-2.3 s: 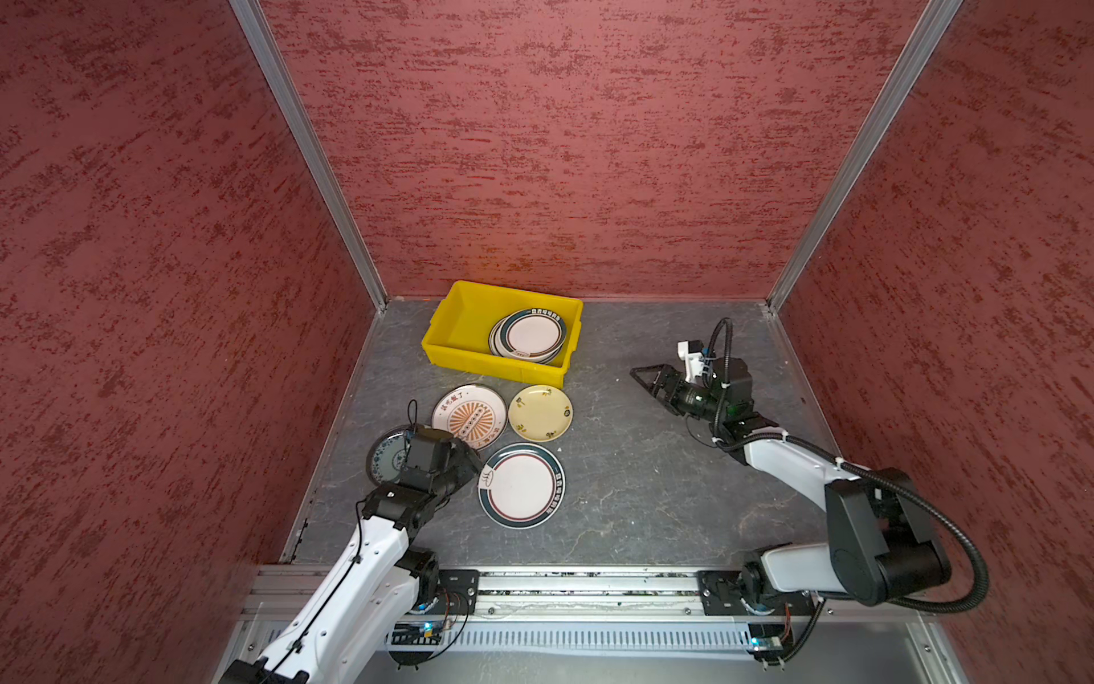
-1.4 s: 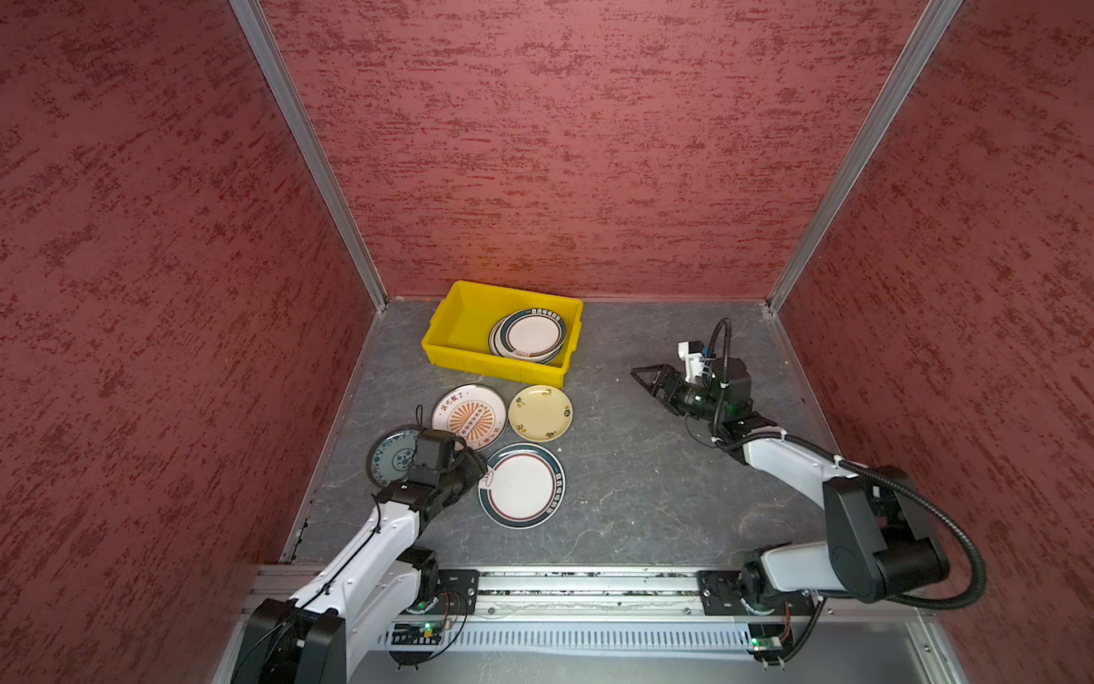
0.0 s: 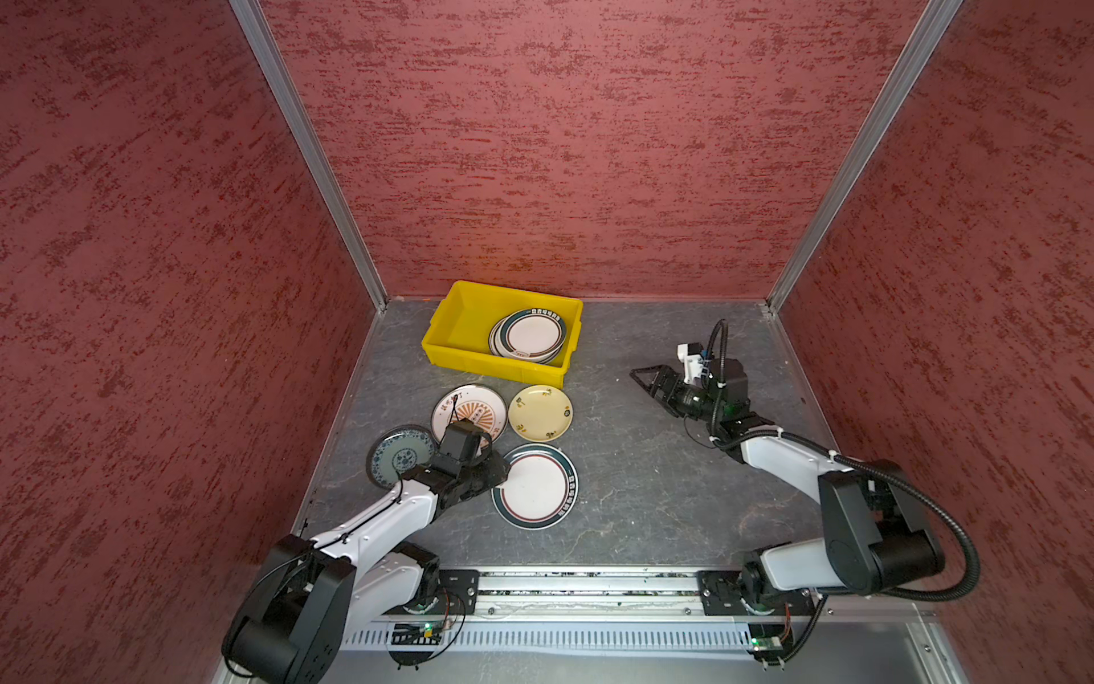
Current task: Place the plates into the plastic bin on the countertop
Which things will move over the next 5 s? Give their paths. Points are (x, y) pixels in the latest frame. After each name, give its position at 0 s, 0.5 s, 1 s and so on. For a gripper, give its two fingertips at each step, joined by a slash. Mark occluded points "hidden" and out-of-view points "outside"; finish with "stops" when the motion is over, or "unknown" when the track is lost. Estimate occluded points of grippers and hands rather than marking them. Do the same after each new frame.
white plate with dark rim: (535, 486) (547, 485) (558, 478) (569, 472) (566, 467) (569, 438) (553, 391) (536, 344) (524, 321) stops
robot's left gripper: (497, 474)/(510, 467) (508, 477)/(513, 474) (524, 472)/(527, 471) (532, 465)/(533, 464) (531, 458)/(533, 457) (534, 431)/(536, 431) (528, 387)/(529, 386) (502, 338)/(503, 337) (496, 314)/(497, 313) stops

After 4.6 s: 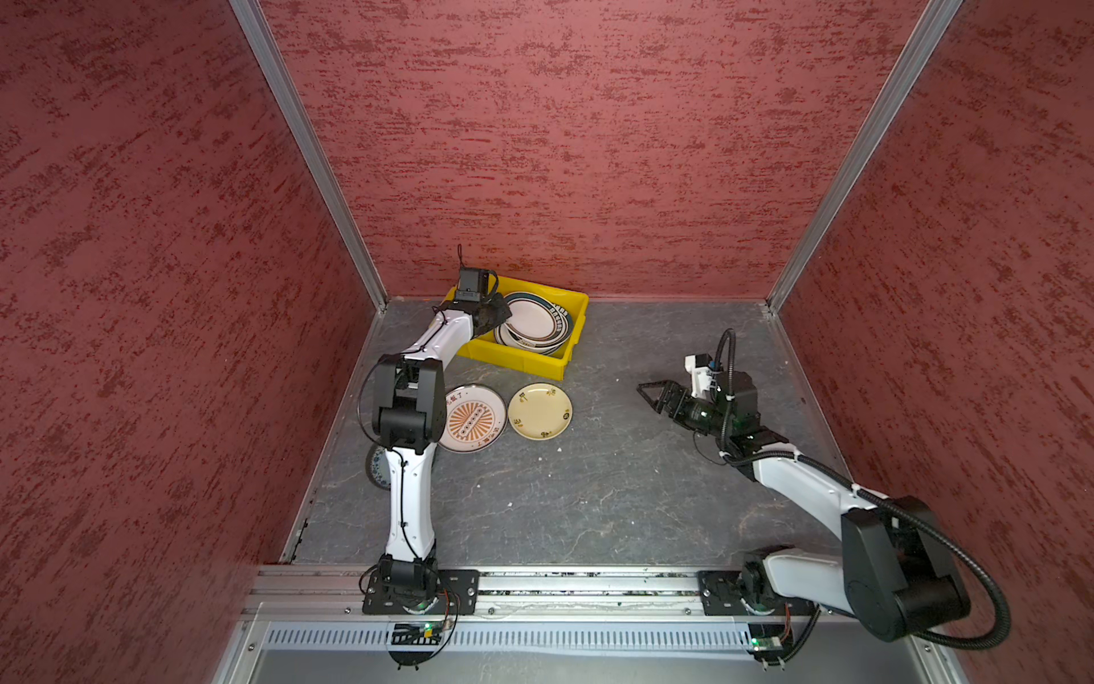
robot's left gripper: (502, 313)/(503, 312) (503, 313)/(504, 312) (506, 321)/(515, 316) (510, 321)/(541, 309) (499, 316)/(531, 303) (487, 350)/(524, 338) (468, 391)/(504, 375) (483, 437)/(511, 417) (508, 436)/(523, 422) (520, 422)/(535, 409) (514, 429)/(530, 417)

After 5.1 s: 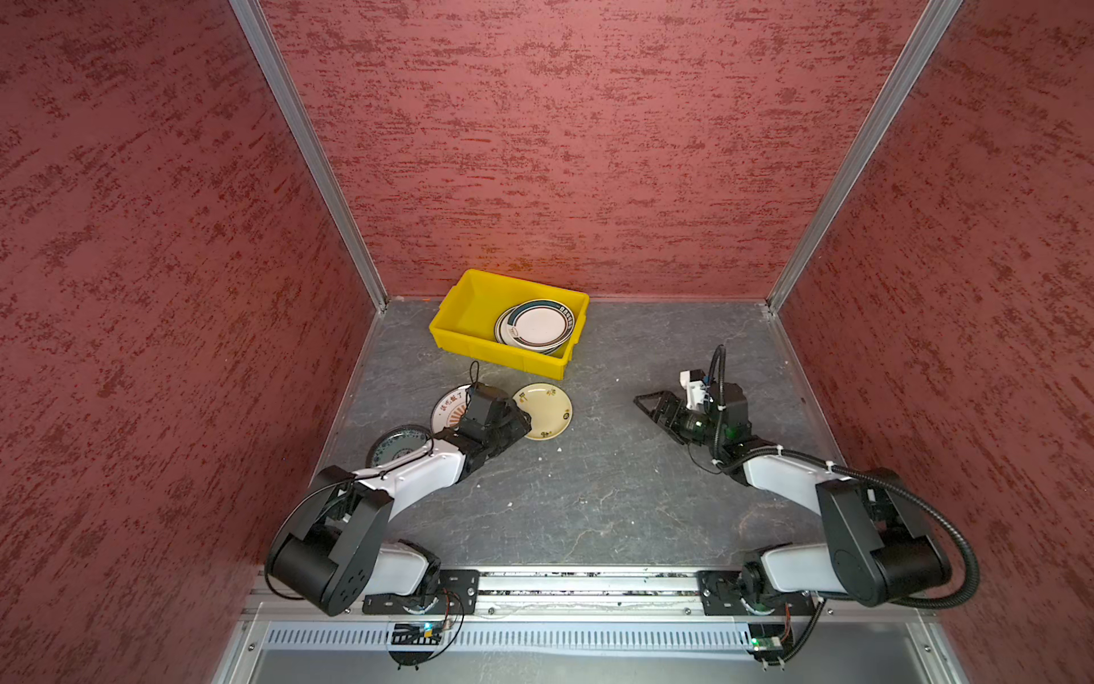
cream plate: (540, 412) (543, 410) (550, 405) (554, 410) (560, 411) (566, 383) (567, 336) (555, 326) (543, 315) stops
robot's left gripper: (513, 430)/(529, 418) (521, 431)/(529, 424) (529, 424)/(532, 422) (531, 425)/(531, 425) (536, 423)/(536, 423) (540, 396)/(541, 396) (539, 344)/(540, 344) (523, 318)/(524, 317) (519, 321)/(520, 321) (510, 323)/(541, 315) (486, 336)/(523, 324)
robot's right gripper: (636, 399)/(653, 415) (636, 399)/(654, 415) (636, 400)/(654, 416) (636, 400)/(654, 417) (636, 399)/(655, 415) (642, 394)/(663, 409) (653, 392)/(676, 404) (658, 395)/(684, 408) (659, 401)/(686, 414) stops

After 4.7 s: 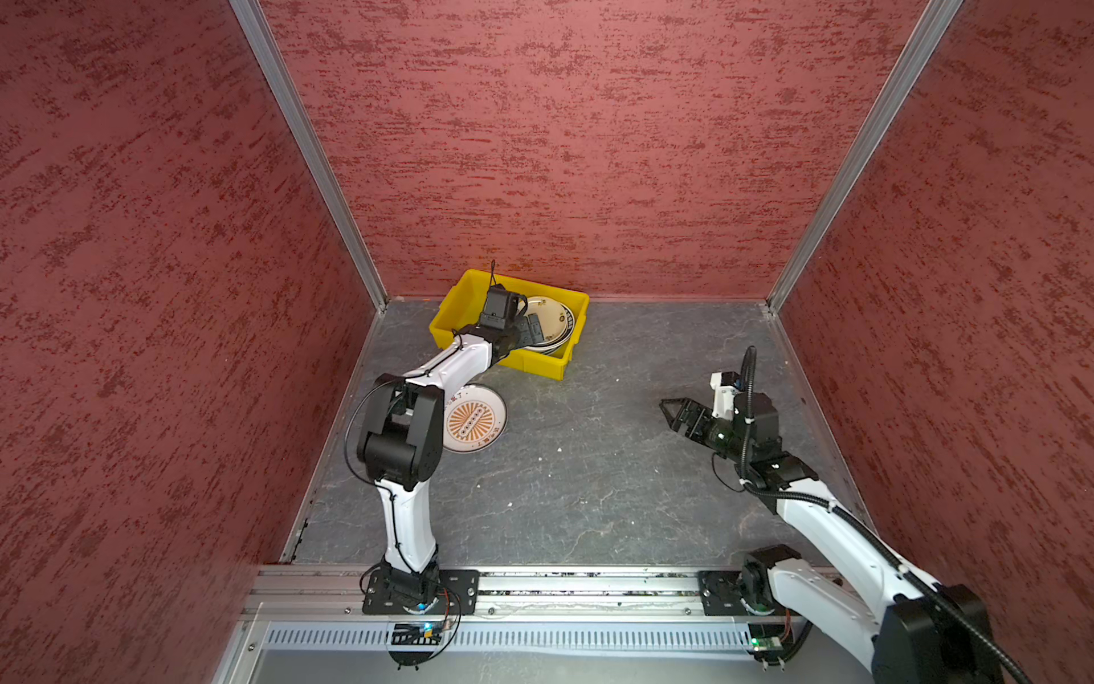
orange sunburst plate: (468, 417) (468, 417) (468, 417) (468, 417) (468, 417) (471, 412) (477, 409) (498, 416) (516, 404) (530, 376) (529, 328)
robot's left gripper: (502, 336)/(537, 327) (463, 367)/(500, 350) (439, 435)/(461, 413) (449, 454)/(460, 438) (455, 454)/(462, 442) (456, 447)/(460, 439) (458, 439)/(459, 437) (475, 436)/(476, 435) (493, 423)/(494, 422) (504, 390)/(505, 390) (505, 340)/(505, 339)
robot's right gripper: (661, 403)/(688, 416) (660, 402)/(687, 415) (657, 403)/(684, 415) (655, 403)/(682, 415) (655, 399)/(682, 411) (654, 401)/(681, 414) (653, 399)/(679, 413) (645, 394)/(666, 408) (641, 394)/(661, 409) (642, 394)/(663, 408) (648, 395)/(671, 408)

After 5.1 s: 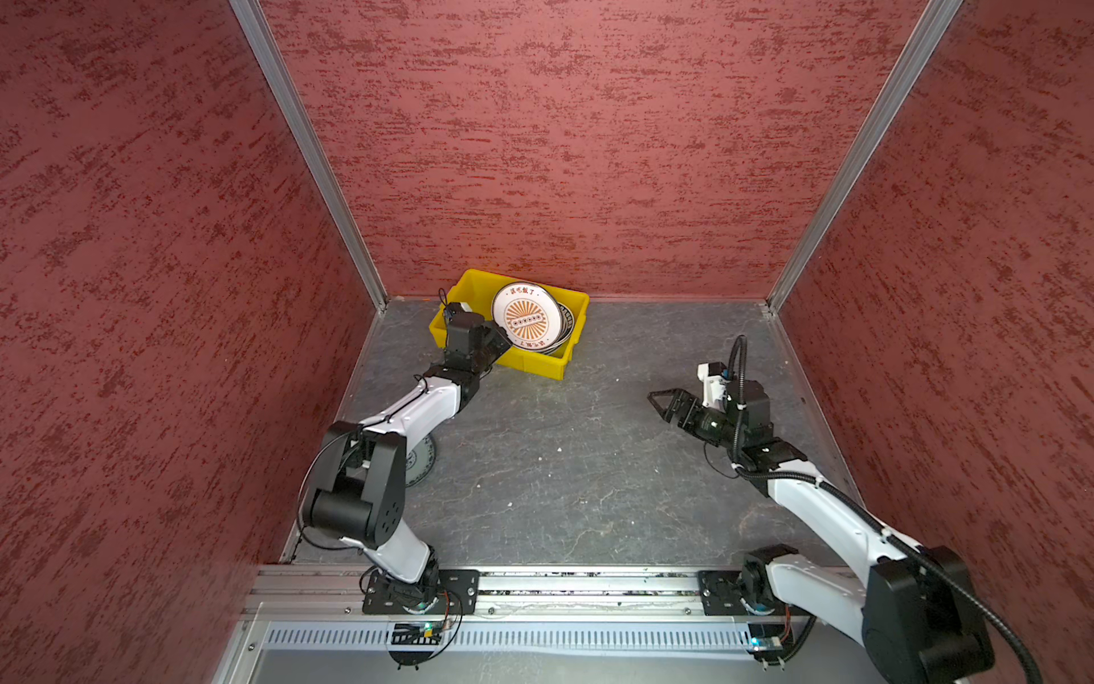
blue-green patterned plate: (402, 457) (402, 457) (402, 457) hidden (402, 457) (402, 457) (405, 457) (435, 446) (478, 419) (488, 406) (489, 402)
robot's left gripper: (503, 331)/(504, 330) (501, 314)/(502, 314) (516, 317)/(519, 315) (511, 324)/(540, 307) (459, 334)/(493, 314) (415, 429)/(445, 398) (431, 450)/(456, 417) (458, 435)/(484, 408) (503, 411)/(528, 389) (500, 416)/(528, 394) (452, 441)/(478, 413)

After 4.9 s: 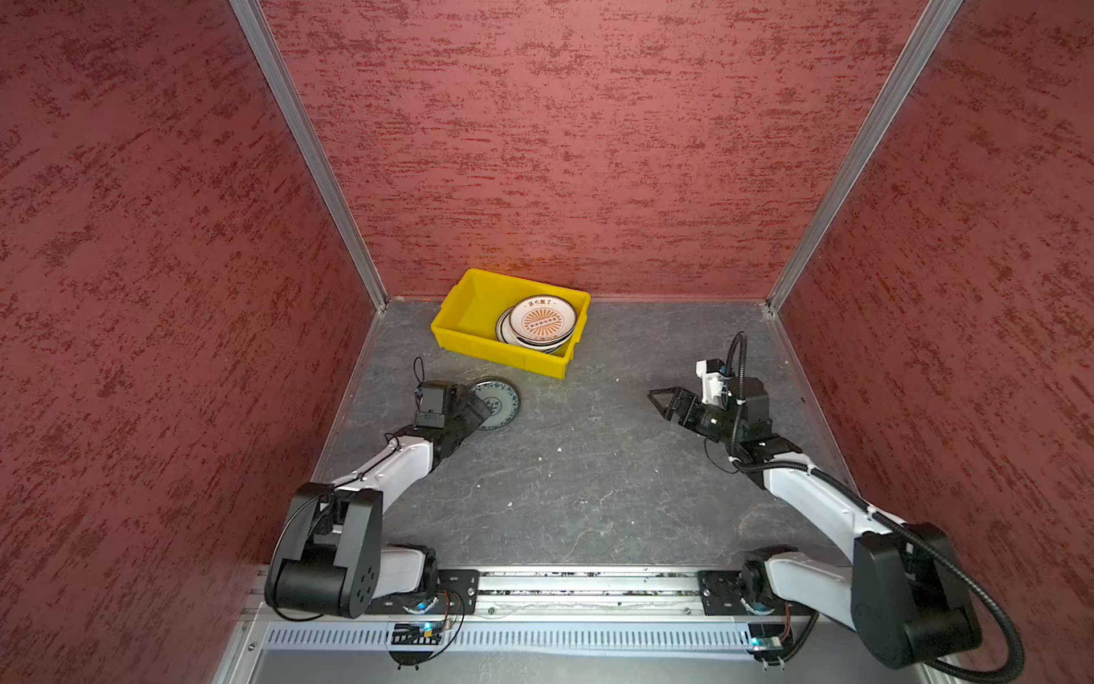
blue-green patterned plate: (489, 402) (489, 402) (489, 402) (492, 396) (494, 397) (489, 381) (504, 366) (521, 333) (535, 326) (543, 320) (544, 318)
robot's left gripper: (458, 433)/(485, 405) (455, 432)/(471, 412) (461, 420)/(470, 409) (469, 411)/(469, 410) (471, 411)/(471, 410) (463, 397)/(464, 396) (477, 379)/(478, 378) (494, 342)/(495, 341) (511, 315)/(512, 315) (520, 319)/(521, 319) (513, 327)/(542, 313)

